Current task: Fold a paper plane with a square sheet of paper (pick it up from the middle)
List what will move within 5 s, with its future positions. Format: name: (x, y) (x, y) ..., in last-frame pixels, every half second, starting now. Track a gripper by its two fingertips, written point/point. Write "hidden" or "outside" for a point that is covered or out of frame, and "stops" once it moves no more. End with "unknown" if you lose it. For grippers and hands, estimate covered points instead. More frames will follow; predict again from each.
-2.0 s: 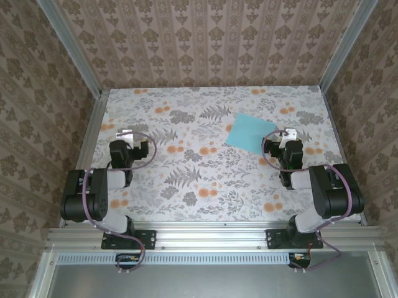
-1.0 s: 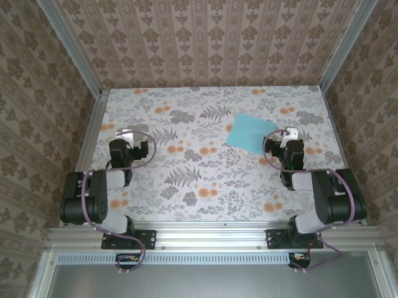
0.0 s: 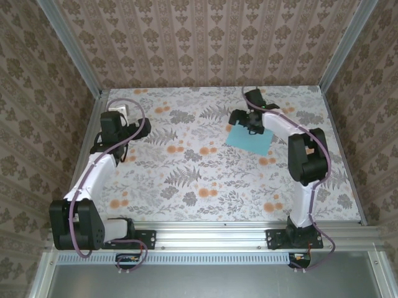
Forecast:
light blue square paper sheet: (251, 133) (251, 133) (238, 149) (228, 161) (228, 161) (228, 161) (228, 160) (227, 159) (208, 152) (205, 149) (207, 157)
robot's left gripper: (124, 127)/(145, 122) (133, 131)/(153, 127) (137, 133)/(157, 130) (137, 136)/(157, 131) (138, 137)/(157, 131) (138, 138)/(157, 131) (139, 139)/(158, 133) (139, 139)/(158, 133) (147, 141)/(163, 134) (174, 150)/(183, 146) (195, 152)/(198, 150)
robot's right gripper: (234, 121)/(253, 128) (219, 130)/(237, 135) (209, 159)/(228, 159) (207, 155)/(228, 153) (216, 155)/(237, 152) (216, 158)/(237, 156) (218, 162)/(237, 160) (221, 162)/(237, 160) (207, 153)/(213, 154) (204, 147)/(208, 149) (209, 156)/(213, 158)

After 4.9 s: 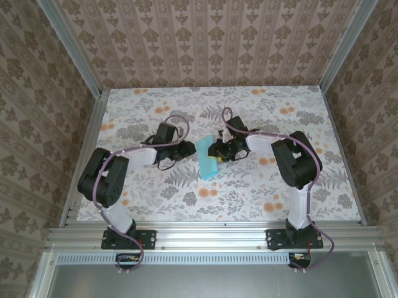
robot's left gripper: (190, 153)/(194, 151) (202, 151)/(203, 151) (203, 154)/(204, 154) (204, 154)/(204, 154) (204, 155)/(204, 155) (204, 155)/(205, 154) (199, 146)/(203, 144) (190, 146)/(194, 144) (191, 146)/(195, 144) (194, 149)/(199, 146) (196, 149)/(201, 147)
robot's right gripper: (208, 156)/(212, 158) (210, 156)/(214, 158) (209, 156)/(215, 159) (212, 150)/(221, 154) (212, 154)/(221, 157) stops

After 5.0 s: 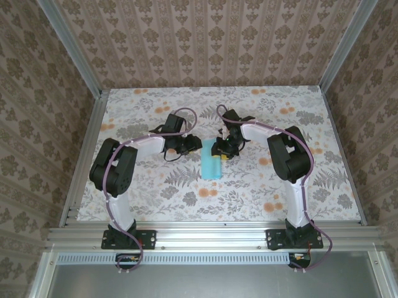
robot's left gripper: (196, 149)/(201, 147) (202, 148)/(204, 147) (205, 151)/(206, 151) (204, 155)/(205, 155) stops
robot's right gripper: (214, 157)/(220, 159) (214, 157)/(220, 159) (214, 157)/(220, 159) (214, 157)/(220, 159) (213, 157)/(220, 159) (216, 150)/(222, 151) (212, 154)/(215, 155) (217, 157)/(219, 158) (218, 164)/(220, 165) (218, 172)/(220, 173) (218, 176)/(221, 177)

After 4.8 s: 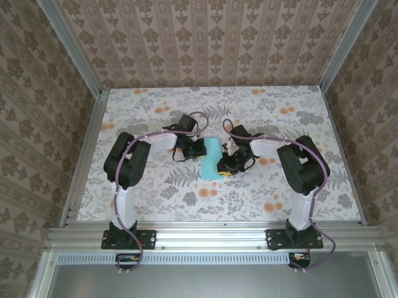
robot's left gripper: (204, 156)/(204, 155) (204, 156)/(204, 156) (204, 156)/(205, 156) (204, 156)/(204, 156) (204, 156)/(204, 156) (205, 156)/(205, 156) (205, 156)/(205, 156) (205, 156)/(205, 156) (205, 156)/(205, 156) (204, 156)/(205, 156) (198, 151)/(201, 150)
robot's right gripper: (218, 173)/(220, 174) (218, 171)/(220, 171) (213, 148)/(215, 149) (219, 146)/(221, 147) (215, 154)/(217, 155) (218, 153)/(220, 154) (218, 148)/(220, 150) (214, 138)/(216, 140) (217, 140)/(219, 142) (221, 136)/(224, 138) (210, 156)/(215, 157)

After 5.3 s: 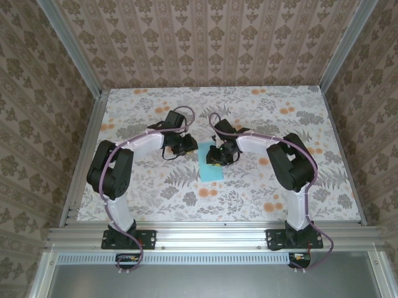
light blue square paper sheet: (210, 161) (203, 167) stops
robot's left gripper: (193, 151)/(196, 149) (199, 147)/(200, 147) (206, 146)/(207, 145) (206, 148)/(206, 148) (206, 148)/(206, 148) (205, 149)/(206, 149) (205, 149)/(205, 149) (205, 149)/(206, 149) (205, 149)/(205, 149) (206, 149)/(206, 149) (206, 147)/(209, 145)
robot's right gripper: (208, 164)/(213, 165) (203, 167)/(206, 167) (211, 152)/(214, 153) (208, 152)/(209, 152) (207, 156)/(207, 156) (207, 159)/(208, 159) (211, 168)/(212, 168) (216, 180)/(217, 180) (206, 161)/(207, 162) (207, 166)/(208, 167) (216, 175)/(220, 176)

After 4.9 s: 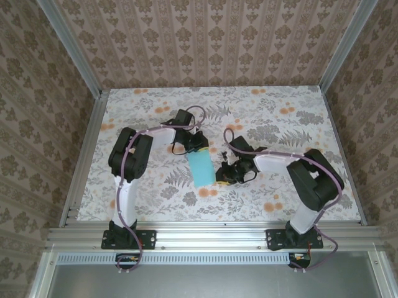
light blue square paper sheet: (201, 168) (201, 164) (201, 163) (202, 161) (204, 159) stops
robot's left gripper: (206, 148)/(208, 147) (182, 128)/(191, 124) (160, 154)/(172, 146) (177, 170)/(188, 162) (183, 172)/(191, 165) (183, 171)/(191, 165) (185, 173)/(194, 167) (188, 172)/(198, 166) (187, 173)/(199, 167) (189, 174)/(199, 169) (193, 170)/(199, 168)
robot's right gripper: (216, 181)/(219, 182) (203, 152)/(210, 151) (197, 154)/(205, 152) (200, 149)/(209, 151) (205, 146)/(213, 149) (205, 143)/(214, 144) (208, 145)/(217, 147) stops

